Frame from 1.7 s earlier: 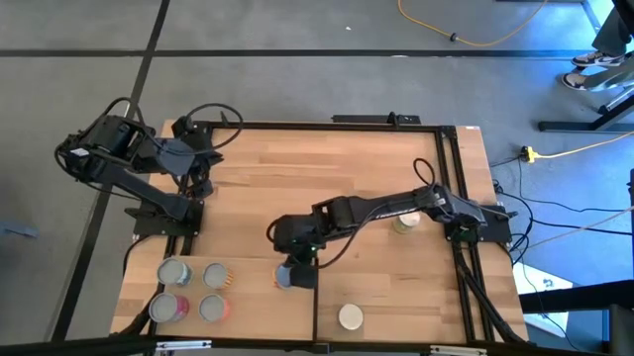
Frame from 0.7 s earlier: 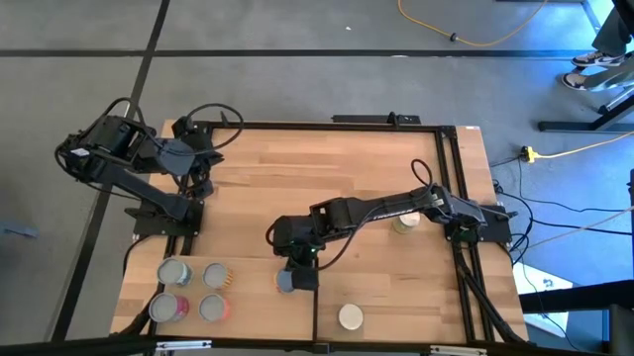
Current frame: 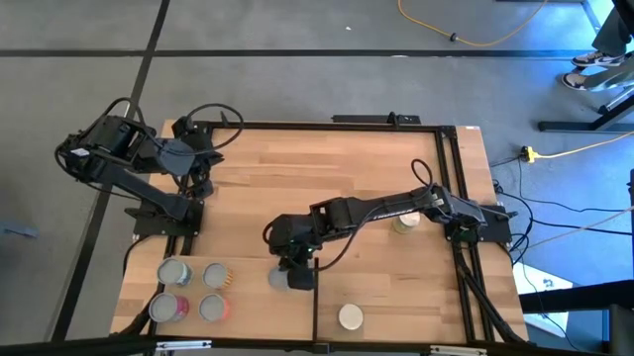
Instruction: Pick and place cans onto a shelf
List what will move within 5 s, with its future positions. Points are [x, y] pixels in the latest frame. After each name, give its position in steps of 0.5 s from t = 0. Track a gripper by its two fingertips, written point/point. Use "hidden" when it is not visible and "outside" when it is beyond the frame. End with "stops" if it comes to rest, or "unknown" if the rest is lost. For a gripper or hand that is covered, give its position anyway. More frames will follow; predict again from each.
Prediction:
orange-labeled can: [280, 278] [280, 277] hidden hidden hidden hidden hidden hidden hidden hidden [258, 289]
robot's left gripper: [223, 158]/[224, 160] [223, 176]/[223, 177] [249, 206]/[249, 206] [288, 277]/[287, 277] [299, 283]/[299, 283] [294, 274]/[294, 274] [294, 275]/[294, 275] [293, 276]/[293, 276] [287, 275]/[287, 275] [277, 278]/[277, 278] [268, 284]/[268, 284]
robot's right gripper: [281, 271]/[280, 266] [280, 261]/[280, 261] [310, 194]/[310, 194] [350, 158]/[350, 158] [356, 161]/[356, 161] stops

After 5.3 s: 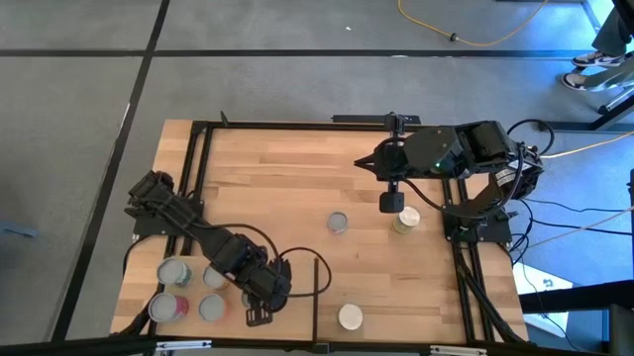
orange-labeled can: [254, 298] hidden hidden hidden hidden [244, 306] stops
robot's left gripper: [263, 295]/[263, 295] [266, 307]/[266, 307] [246, 304]/[246, 304] [242, 307]/[242, 307] [244, 304]/[244, 304] [253, 301]/[253, 301] [259, 302]/[259, 302] [256, 274]/[256, 274] [264, 236]/[264, 236] [263, 232]/[263, 232] [268, 215]/[268, 215]
robot's right gripper: [355, 164]/[355, 164] [355, 164]/[355, 164] [354, 164]/[354, 164] [354, 164]/[354, 164] [354, 164]/[354, 164] [354, 164]/[354, 164] [355, 164]/[355, 164] [370, 160]/[370, 160] [370, 203]/[369, 203] [353, 216]/[351, 212] [347, 224]/[343, 218]

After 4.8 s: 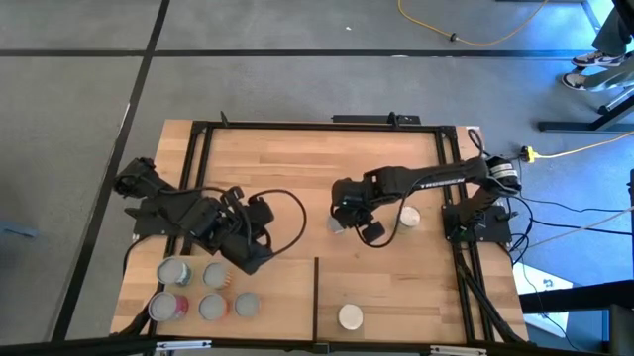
small silver can with pale label: [338, 222] [338, 222] [338, 222] hidden hidden hidden [291, 227] [290, 256] [291, 275] stops
robot's left gripper: [266, 222]/[266, 222] [269, 210]/[269, 210] [268, 209]/[268, 209] [268, 209]/[268, 209] [266, 214]/[266, 214] [260, 212]/[260, 212] [255, 207]/[255, 207] [247, 197]/[247, 197] [248, 196]/[248, 196] [247, 200]/[247, 200] [244, 210]/[244, 210]
robot's right gripper: [349, 221]/[345, 215] [348, 229]/[344, 224] [346, 232]/[341, 227] [341, 231]/[341, 230] [337, 207]/[337, 206] [314, 210]/[313, 210] [293, 236]/[293, 236] [296, 265]/[295, 265] [303, 284]/[303, 284] [300, 288]/[294, 284] [296, 278]/[291, 273]

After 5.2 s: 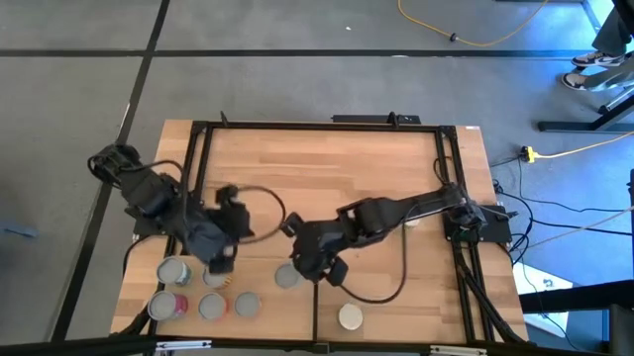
small silver can with pale label: [288, 276] [288, 276] hidden hidden hidden hidden hidden hidden hidden [256, 273] [256, 273]
robot's left gripper: [253, 234]/[253, 234] [270, 271]/[270, 271] [284, 275]/[284, 275] [282, 274]/[282, 274] [271, 276]/[271, 276] [255, 273]/[255, 273] [246, 274]/[246, 274] [257, 273]/[257, 273] [275, 252]/[275, 252] [280, 238]/[280, 238] [283, 231]/[283, 231]
robot's right gripper: [294, 264]/[290, 259] [312, 243]/[312, 243] [332, 222]/[332, 221] [338, 222]/[338, 222] [338, 222]/[338, 222] [338, 222]/[337, 222] [338, 222]/[337, 222] [350, 220]/[350, 220] [371, 224]/[371, 223] [401, 217]/[402, 215] [410, 223]/[413, 218]

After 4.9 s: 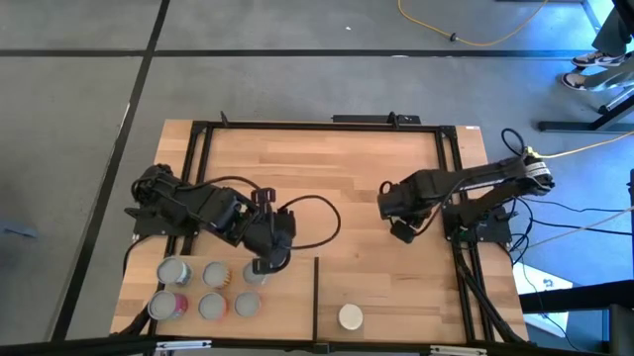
yellow-green jar with white lid: hidden hidden hidden hidden hidden [314, 238] [305, 256] [297, 270] [301, 270] [301, 263] [302, 251]
robot's left gripper: [282, 233]/[282, 233] [285, 228]/[285, 228] [285, 228]/[285, 228] [284, 228]/[284, 228] [279, 223]/[279, 223] [271, 218]/[271, 218] [267, 216]/[267, 216] [264, 224]/[264, 224] [261, 232]/[261, 232] [260, 233]/[260, 233] [270, 226]/[270, 228]
robot's right gripper: [413, 220]/[416, 214] [408, 229]/[411, 224] [407, 227]/[408, 226] [400, 217]/[400, 217] [377, 203]/[377, 203] [334, 228]/[334, 228] [324, 260]/[324, 260] [313, 273]/[313, 273] [319, 273]/[319, 273] [319, 273]/[319, 273] [315, 256]/[315, 256]

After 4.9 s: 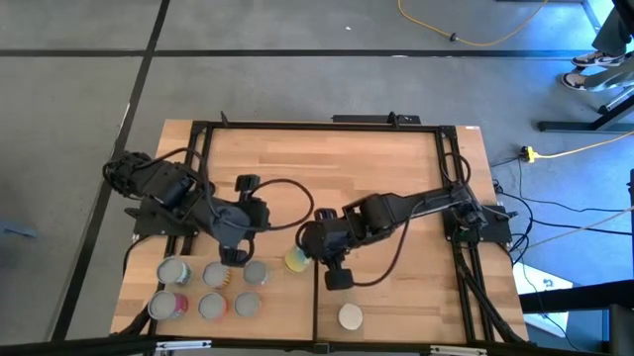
yellow-green jar with white lid: [300, 256] [309, 229] [325, 220] hidden hidden hidden [339, 217] hidden hidden hidden hidden
robot's left gripper: [270, 227]/[269, 228] [272, 221]/[271, 227] [271, 221]/[270, 227] [273, 213]/[272, 220] [272, 212]/[272, 218] [269, 210]/[268, 216] [297, 197]/[295, 203] [334, 225]/[331, 229] [342, 220]/[339, 225] stops
robot's right gripper: [316, 259]/[316, 259] [320, 235]/[320, 235] [336, 219]/[336, 219] [344, 222]/[344, 222] [340, 222]/[340, 219] [333, 212]/[332, 208] [371, 216]/[369, 212] [412, 187]/[411, 182] [415, 166]/[415, 161] stops

